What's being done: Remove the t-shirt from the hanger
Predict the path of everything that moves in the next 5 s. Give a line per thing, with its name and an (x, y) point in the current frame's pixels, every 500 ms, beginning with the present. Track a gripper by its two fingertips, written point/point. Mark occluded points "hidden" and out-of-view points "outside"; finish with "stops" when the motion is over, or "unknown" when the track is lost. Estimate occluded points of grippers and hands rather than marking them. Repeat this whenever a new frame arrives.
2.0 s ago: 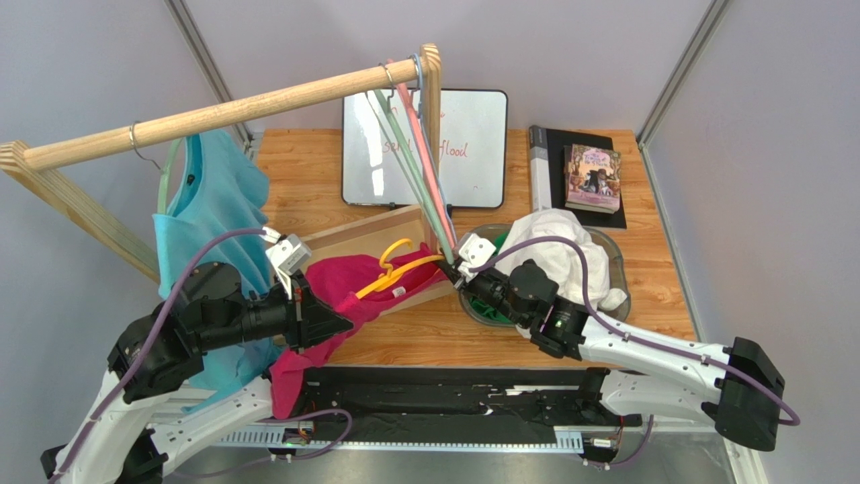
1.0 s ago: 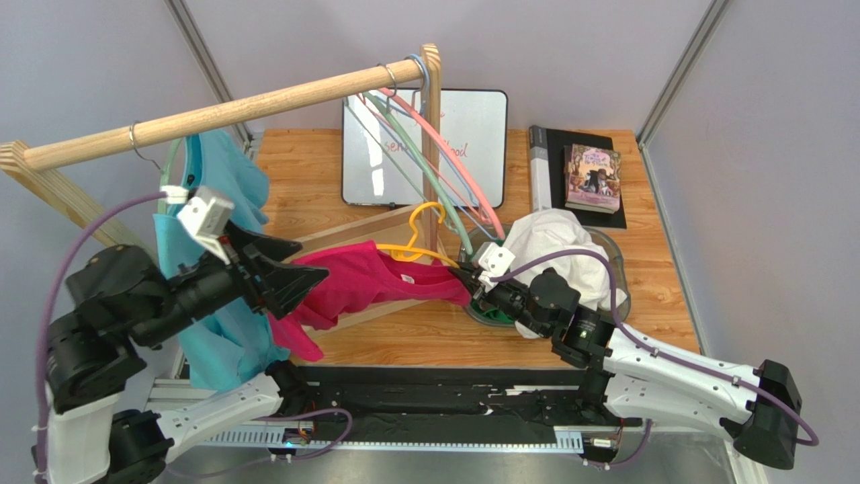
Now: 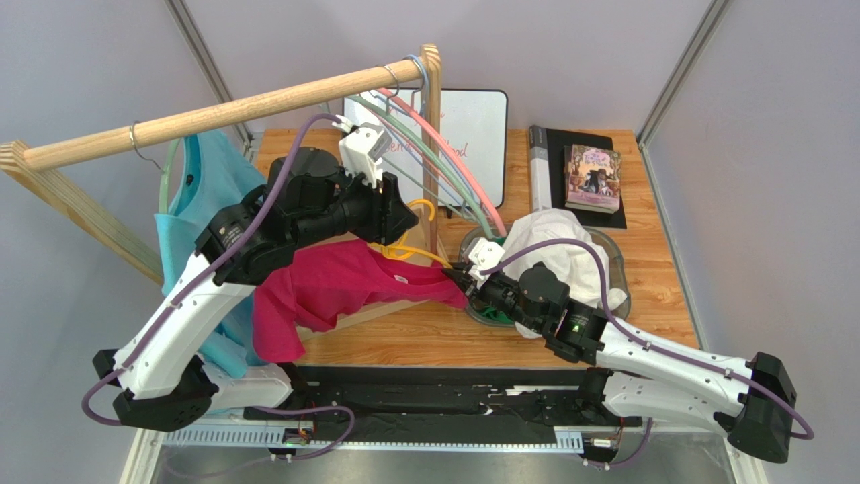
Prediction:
red t-shirt: (339, 289) (329, 303) (310, 324) (313, 325) (319, 326) (316, 328) (318, 330) (326, 328) (321, 334) (314, 336) (310, 335)
orange hanger: (394, 255) (382, 261) (362, 272) (367, 276) (373, 278) (368, 278) (367, 278) (378, 281) (373, 286) (362, 285) (353, 283)
robot's left gripper: (399, 212)/(416, 220) (416, 224)/(416, 224) (375, 235)/(375, 235) (382, 241)/(382, 241) (388, 245)/(388, 245) (370, 244)/(370, 244) (355, 243)/(355, 243) (374, 245)/(374, 245) (375, 253)/(375, 253) (352, 254)/(352, 254) (345, 254)/(345, 254)
robot's right gripper: (445, 267)/(445, 267) (443, 273)/(446, 269) (460, 286)/(492, 272) (440, 285)/(456, 282) (444, 281)/(448, 281) (458, 278)/(458, 278) (454, 288)/(465, 288) (457, 292)/(483, 271) (426, 295)/(442, 264) (431, 288)/(447, 259) (435, 285)/(453, 263)

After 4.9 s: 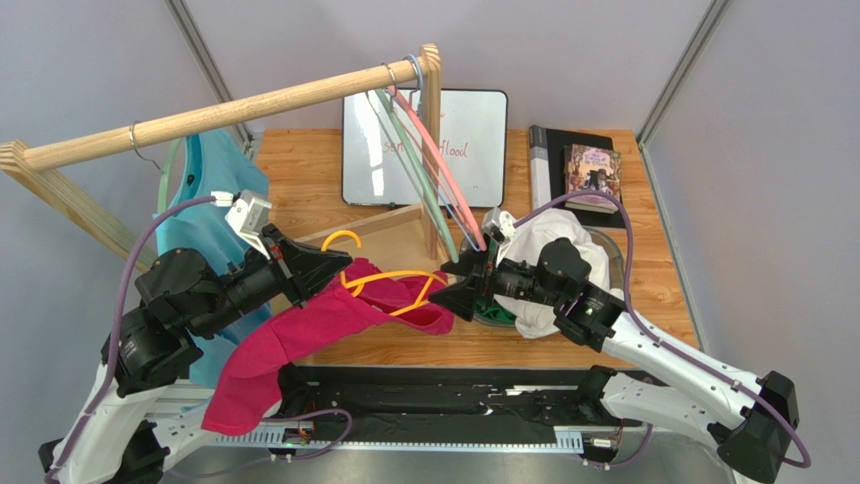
red t-shirt: (312, 336) (304, 333) (291, 339) (290, 334) (295, 326) (323, 318) (349, 339) stops
orange hanger: (360, 286) (328, 270) (323, 266) (316, 260) (314, 248) (320, 229) (328, 231) (331, 250) (325, 251) (318, 234) (305, 187)
robot's left gripper: (351, 256)/(351, 256) (305, 243)/(305, 243) (298, 240)/(298, 240) (290, 239)/(290, 239) (297, 227)/(297, 227) (277, 215)/(292, 223) (279, 252)/(293, 256) (238, 291)/(246, 294) (334, 305)/(345, 315) (338, 292)/(338, 292) (338, 228)/(338, 228)
robot's right gripper: (428, 295)/(440, 267) (426, 304)/(448, 290) (342, 290)/(366, 285) (339, 236)/(362, 240) (330, 209)/(344, 214) (309, 195)/(309, 195) (314, 194)/(314, 194) (316, 208)/(316, 208) (312, 204)/(312, 204) (321, 211)/(332, 215) (367, 272)/(392, 252)

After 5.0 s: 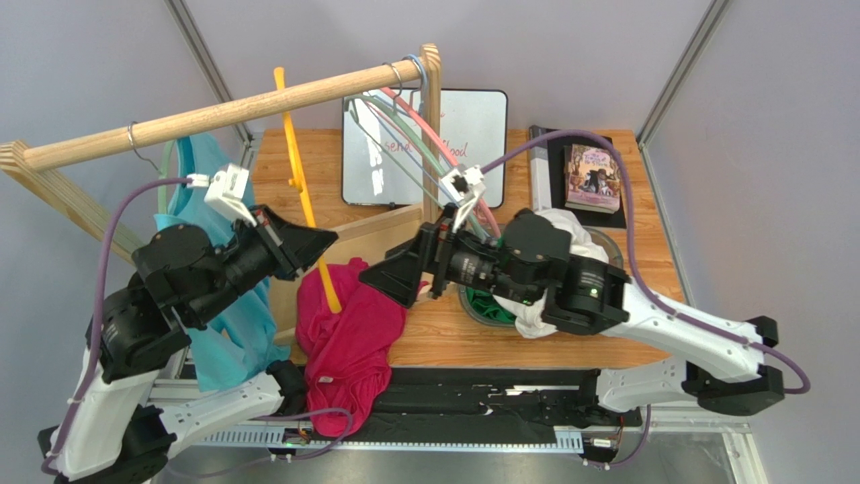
red t-shirt: (349, 339) (349, 339) (349, 339) (349, 339) (349, 337) (347, 336) (347, 336) (346, 336) (348, 332) (372, 302) (483, 247)
orange hanger: (302, 191) (332, 148) (336, 140) (339, 135) (330, 124) (313, 139) (297, 147) (316, 170) (292, 172) (287, 172) (314, 174)
pale green hanger: (172, 186) (172, 186) (172, 185) (171, 183) (168, 166) stops
robot's left gripper: (336, 233)/(336, 233) (362, 180)/(362, 180) (364, 160)/(364, 160) (369, 163)/(369, 163) (361, 148)/(361, 148) (349, 158)/(349, 158) (342, 176)/(350, 165) (321, 249)/(337, 246) (283, 288)/(302, 290) (271, 293)/(291, 294) (258, 295)/(276, 294)
robot's right gripper: (360, 270)/(386, 251) (440, 325)/(455, 291) (451, 345)/(468, 314) (435, 354)/(455, 322) (420, 353)/(441, 321) (411, 355)/(433, 324) (413, 358)/(436, 326) (383, 366)/(407, 335) (345, 395)/(368, 362) (410, 323)/(410, 323) (530, 187)/(530, 187)

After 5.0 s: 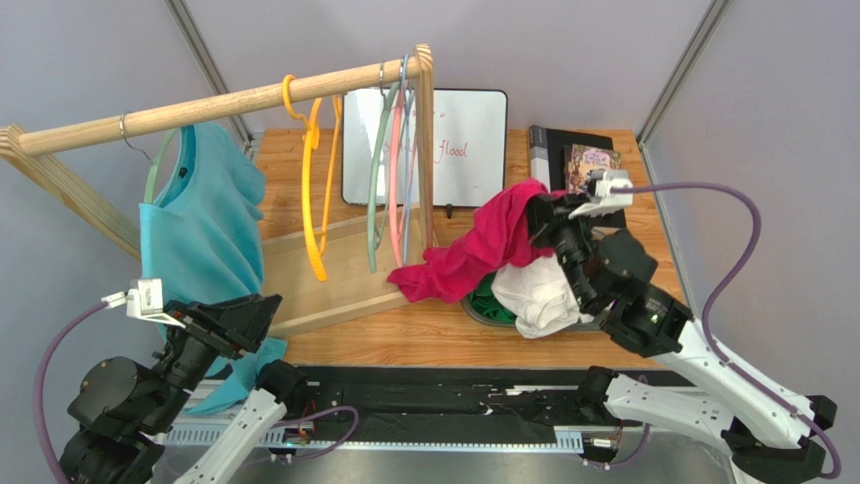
red t-shirt: (481, 249) (534, 199) (519, 270) (516, 278) (517, 278) (517, 278) (517, 278) (517, 278) (517, 278) (520, 278) (526, 277)
orange hanger: (314, 175) (310, 165) (317, 172) (329, 168) (333, 168) (320, 172) (332, 168) stops
turquoise t-shirt: (208, 258) (207, 255) (206, 255) (211, 258) (214, 258) (213, 258) (209, 262) (189, 276) (250, 305) (296, 322) (316, 322)
pale green hanger: (165, 172) (167, 172) (167, 172) (165, 172) (164, 172) (163, 172) (153, 176) (120, 188) (234, 228) (323, 270) (369, 286)
robot's left gripper: (259, 294)/(278, 293) (248, 296)/(265, 294) (237, 299)/(254, 297) (220, 264)/(241, 261) (166, 225)/(198, 217) (159, 250)/(193, 239) (172, 240)/(175, 239) (136, 256)/(139, 255) (203, 292)/(205, 292) (310, 311)/(312, 311) (362, 325)/(362, 325)
robot's right gripper: (526, 194)/(526, 194) (603, 138)/(603, 138) (548, 213)/(548, 213) (539, 265)/(539, 265) (522, 268)/(558, 276) (526, 279)/(560, 277) (527, 284)/(560, 280) (523, 286)/(556, 283) (518, 291)/(550, 286) (495, 296)/(523, 289) (445, 309)/(466, 300)

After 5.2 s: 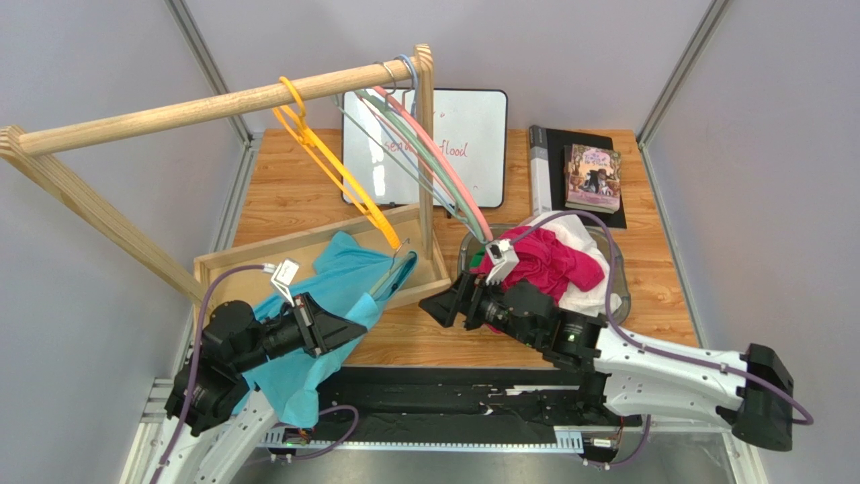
turquoise t-shirt: (320, 320) (325, 325) (328, 327) (334, 324) (344, 327) (352, 331) (355, 334) (355, 335) (355, 335) (350, 334) (343, 330)
pale green hanger: (380, 286) (390, 289) (394, 292) (394, 287) (399, 289) (404, 294) (404, 296) (406, 296) (405, 296) (397, 294) (381, 277)
robot's left gripper: (365, 327)/(365, 327) (368, 332)/(369, 332) (369, 338)/(370, 338) (368, 344)/(368, 344) (336, 330)/(344, 338) (380, 316)/(386, 318) (403, 312)/(406, 314) (398, 311)/(401, 314) (412, 315)/(415, 317) (408, 319)/(408, 319) (399, 304)/(399, 304)
robot's right gripper: (420, 303)/(443, 300) (407, 282)/(422, 284) (418, 268)/(433, 275) (406, 268)/(411, 271) (402, 274)/(402, 274) (400, 279)/(400, 279) (399, 282)/(399, 282) (400, 278)/(400, 278) (400, 280)/(400, 280) (407, 281)/(411, 283) (428, 324)/(448, 310)

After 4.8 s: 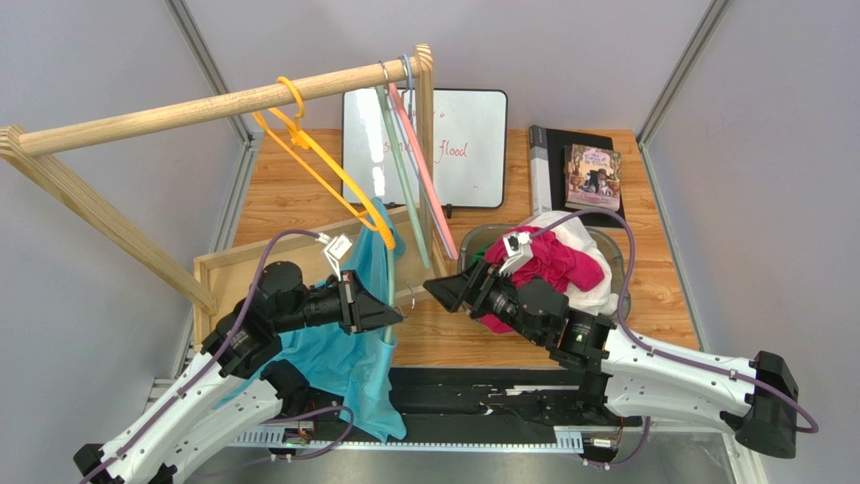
orange hanger: (324, 169) (325, 167) (323, 155) (331, 142) (318, 159) (313, 172) (307, 174) (321, 165) (323, 172) (324, 164) (329, 153)
turquoise t-shirt: (343, 333) (344, 325) (338, 313) (359, 304) (374, 310) (382, 318) (381, 320) (380, 320) (370, 317) (354, 313) (344, 309)
pale green hanger: (388, 290) (368, 253) (349, 244) (367, 236) (386, 249) (392, 261) (392, 262) (391, 262) (373, 257) (354, 251) (347, 246)
robot's left gripper: (401, 316)/(401, 316) (393, 270)/(393, 270) (378, 245)/(378, 245) (351, 234)/(351, 234) (273, 214)/(273, 214) (384, 274)/(386, 271) (417, 258)/(418, 253) (419, 253)/(421, 248) (408, 237)/(408, 237) (384, 240)/(384, 240) (380, 238)/(380, 238)
robot's right gripper: (426, 284)/(446, 285) (423, 371)/(431, 340) (401, 370)/(414, 345) (430, 330)/(431, 329) (486, 328)/(487, 327) (476, 328)/(476, 328) (475, 332)/(476, 331) (470, 336)/(471, 335) (461, 350)/(475, 335) (440, 358)/(465, 331) (429, 354)/(440, 341)

